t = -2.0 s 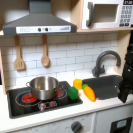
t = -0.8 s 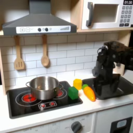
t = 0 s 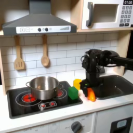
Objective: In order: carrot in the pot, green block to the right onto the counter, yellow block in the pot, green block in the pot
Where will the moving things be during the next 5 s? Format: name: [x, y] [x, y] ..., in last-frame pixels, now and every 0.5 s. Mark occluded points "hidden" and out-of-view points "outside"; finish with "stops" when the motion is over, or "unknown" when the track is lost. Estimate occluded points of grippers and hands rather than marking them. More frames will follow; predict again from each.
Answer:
orange toy carrot: [89, 93] [89, 93] [90, 92] [89, 88] [79, 79] [62, 80] [48, 82] [43, 83] [48, 86] [48, 88] [45, 87]
gripper: [92, 92] [90, 89] [90, 90] [90, 85] [78, 76] [60, 75] [46, 78] [39, 78] [41, 77] [52, 73] [64, 75]

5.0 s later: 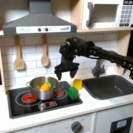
green block: [73, 93] [73, 93] [73, 93] [74, 93] [81, 91] [85, 89] [87, 89] [87, 90] [86, 91] stops
gripper: [64, 75] [72, 83] [74, 90] [75, 90] [81, 88] [85, 85] [87, 85] [88, 87] [83, 81] [79, 81] [80, 82]

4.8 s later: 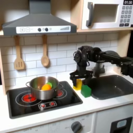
orange toy carrot: [46, 87] [46, 87] [46, 87] [46, 87] [46, 87] [46, 87] [46, 87] [46, 88] [46, 88] [43, 87] [41, 86]
yellow block: [78, 84] [78, 85] [78, 84] [78, 84] [73, 82] [68, 79] [62, 78] [54, 80] [46, 82] [47, 87] [47, 89]
gripper: [80, 82] [79, 85] [78, 86] [77, 85] [75, 83] [68, 78] [61, 75] [54, 79] [45, 81] [48, 77] [62, 70]

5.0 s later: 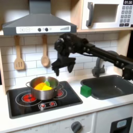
green block: [86, 91] [86, 91] [86, 91] [86, 91] [84, 90] [78, 87] [75, 90] [72, 95] [70, 99] stops
gripper: [62, 70] [76, 74] [84, 79] [86, 88] [86, 92] [80, 86] [76, 96] [73, 100] [71, 97] [74, 87] [74, 86]

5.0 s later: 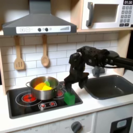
green block: [70, 99] [70, 99] [70, 99] [70, 97] [70, 87] [71, 84] [72, 84] [73, 84] stops
gripper: [74, 86] [72, 91] [69, 95] [69, 96] [70, 82] [70, 83] [71, 83] [73, 83] [74, 79] [73, 77] [74, 82]

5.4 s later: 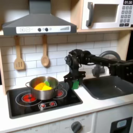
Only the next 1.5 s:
green block: [74, 84] [74, 69] [63, 69] [50, 76]
gripper: [74, 82] [74, 67] [62, 64] [49, 73]

